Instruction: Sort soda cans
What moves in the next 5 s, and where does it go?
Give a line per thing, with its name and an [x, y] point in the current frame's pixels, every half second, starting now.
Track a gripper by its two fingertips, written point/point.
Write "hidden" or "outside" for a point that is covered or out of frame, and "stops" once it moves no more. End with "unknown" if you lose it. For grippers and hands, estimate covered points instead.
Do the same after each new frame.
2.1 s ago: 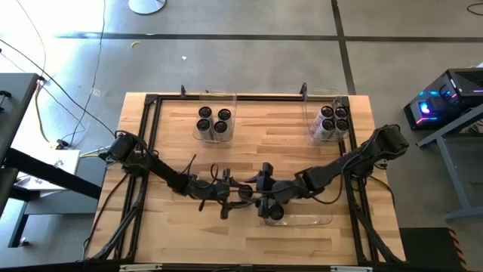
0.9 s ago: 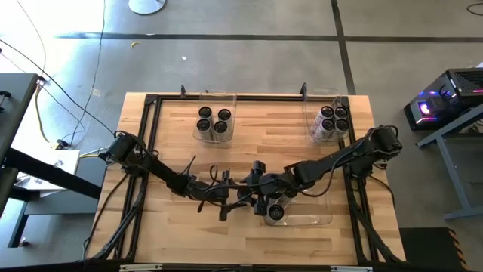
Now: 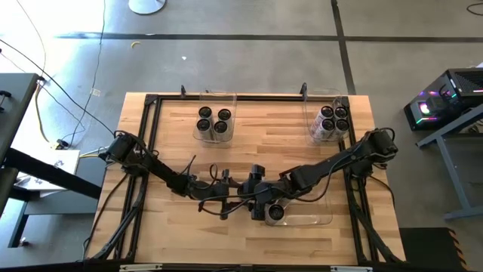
silver soda can with black top: [245, 194] [245, 194] [245, 194] [248, 191] [267, 184] [292, 205] [305, 212] [299, 209] [292, 209] stops
robot's right gripper: [239, 201]/[240, 185] [240, 201]/[241, 184] [241, 202]/[241, 186] [240, 197]/[242, 184] [264, 177]/[269, 162] [296, 209]/[299, 192] [305, 211]/[311, 196] [293, 213]/[298, 200] [285, 213]/[288, 200] [282, 221]/[287, 202] [285, 208]/[291, 188]

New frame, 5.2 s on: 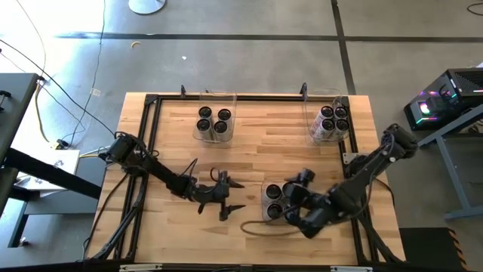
clear plastic bin: [216, 119] [216, 119] [216, 119] [216, 119] [209, 119] [206, 119] stops
silver soda can with black top: [207, 118] [207, 118] [207, 118] [207, 117] [201, 119] [199, 119] [198, 116] [197, 112] stops
silver soda can with black top: [225, 120] [225, 120] [225, 120] [225, 120] [218, 120] [215, 118] [212, 112] [208, 106] stops
robot's left gripper: [245, 188]/[246, 205] [227, 171]/[231, 190] [212, 144]/[214, 159] [212, 138]/[213, 146] [211, 142]/[212, 144] [209, 143]/[209, 143] [206, 139]/[206, 140] [201, 138]/[201, 144] [203, 136]/[204, 144] [197, 125]/[200, 132] [195, 120]/[199, 127]
robot's right gripper: [277, 199]/[284, 180] [236, 185]/[241, 164] [227, 206]/[229, 183] [232, 211]/[234, 188] [232, 211]/[234, 188] [233, 211]/[235, 188] [233, 212]/[235, 189] [233, 212]/[235, 189] [233, 210]/[236, 187] [237, 201]/[241, 178] [227, 169]/[230, 149]

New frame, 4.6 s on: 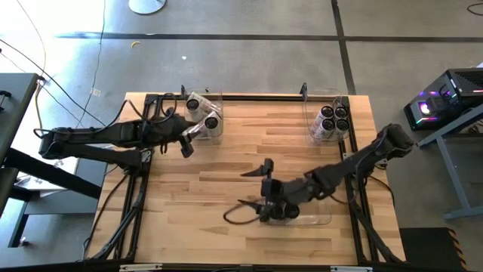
robot's left gripper: [198, 124]/[201, 131] [194, 119]/[198, 126] [189, 123]/[194, 129] [181, 141]/[186, 145] [178, 147]/[183, 150] [182, 142]/[188, 146] [181, 139]/[187, 143] [180, 137]/[186, 140] [181, 137]/[187, 140] [182, 137]/[188, 140] [187, 137]/[193, 142]
robot's right gripper: [238, 199]/[240, 176] [226, 154]/[230, 135] [224, 112]/[228, 102] [219, 108]/[221, 105] [223, 108]/[224, 106] [219, 113]/[220, 111] [218, 115]/[219, 113] [217, 118]/[218, 115] [213, 119]/[214, 117] [205, 120]/[205, 118] [200, 124]/[200, 122]

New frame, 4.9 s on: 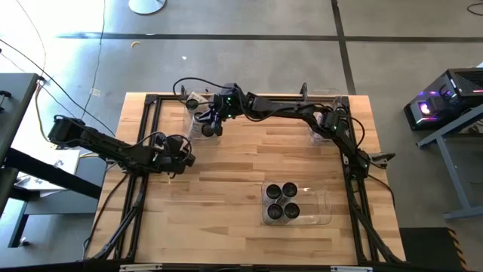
robot's left gripper: [185, 137]/[190, 141] [193, 125]/[199, 131] [189, 126]/[193, 130] [180, 146]/[182, 147] [184, 145]/[185, 146] [179, 163]/[181, 164] [178, 151]/[179, 152] [174, 143]/[176, 144] [176, 138]/[178, 139] [178, 133]/[180, 134] [180, 133]/[182, 134]
robot's right gripper: [200, 124]/[200, 122] [200, 125]/[200, 122] [200, 124]/[200, 122] [195, 131]/[196, 128] [195, 121]/[195, 118] [212, 111]/[213, 109] [209, 110]/[210, 108] [210, 111]/[211, 109] [218, 113]/[218, 110] [221, 140]/[219, 133] [222, 141]/[220, 129]

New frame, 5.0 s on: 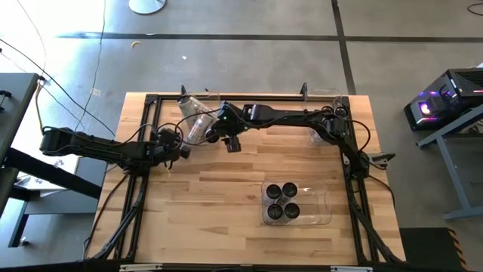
silver soda can with black top: [198, 128] [199, 128] [199, 128] [199, 128] [199, 128] [199, 128] [199, 126] [200, 125] [202, 126] [207, 127] [208, 126]
silver soda can with black top: [212, 134] [213, 133] [213, 133] [213, 133] [213, 133] [213, 133] [213, 131] [214, 128] [215, 128] [217, 128] [221, 125]
robot's left gripper: [180, 133]/[182, 134] [181, 136]/[182, 137] [179, 135]/[181, 136] [181, 136]/[183, 137] [181, 137]/[183, 138] [181, 137]/[183, 138] [181, 137]/[183, 138] [181, 137]/[183, 138] [185, 136]/[187, 137] [193, 133]/[194, 135] [193, 134]/[195, 135]
robot's right gripper: [222, 141]/[220, 129] [232, 133]/[232, 122] [233, 138]/[235, 128] [221, 143]/[222, 130] [209, 148]/[208, 130] [211, 144]/[211, 127] [210, 137]/[211, 125] [209, 131]/[211, 120] [210, 135]/[212, 124] [212, 133]/[214, 119] [213, 122]/[215, 107]

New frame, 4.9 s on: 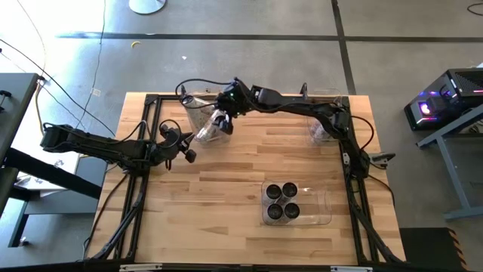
clear plastic bin: [207, 119] [207, 119] [207, 119] [207, 119] [206, 119] [205, 120] [207, 123] [207, 127] [199, 132] stops
silver soda can with black top: [208, 126] [208, 126] [208, 126] [208, 127] [206, 128] [204, 130] [202, 133] [201, 138] [194, 142] [196, 144] [198, 145]
silver soda can with black top: [221, 125] [222, 125] [222, 125] [222, 126] [220, 129] [218, 131] [217, 135] [215, 140] [203, 149] stops
silver soda can with black top: [193, 110] [193, 110] [193, 110] [193, 110] [193, 111] [193, 112] [195, 114] [198, 118] [195, 127] stops
silver soda can with black top: [207, 108] [207, 108] [207, 108] [207, 108] [206, 109] [206, 110] [208, 112] [211, 116] [205, 121] stops
robot's left gripper: [193, 134]/[195, 135] [191, 133]/[195, 136] [180, 138]/[185, 140] [185, 135]/[190, 137] [184, 134]/[189, 136] [184, 135]/[189, 137] [185, 135]/[189, 137] [192, 123]/[196, 127] [191, 121]/[196, 126] [190, 131]/[192, 134] [185, 151]/[186, 153]
robot's right gripper: [213, 123]/[215, 109] [222, 102]/[226, 87] [224, 101]/[227, 94] [223, 110]/[224, 107] [220, 119]/[220, 116] [214, 123]/[214, 120] [204, 128]/[204, 125] [202, 132]/[202, 128] [202, 137]/[201, 133] [199, 136]/[199, 133] [201, 123]/[201, 119]

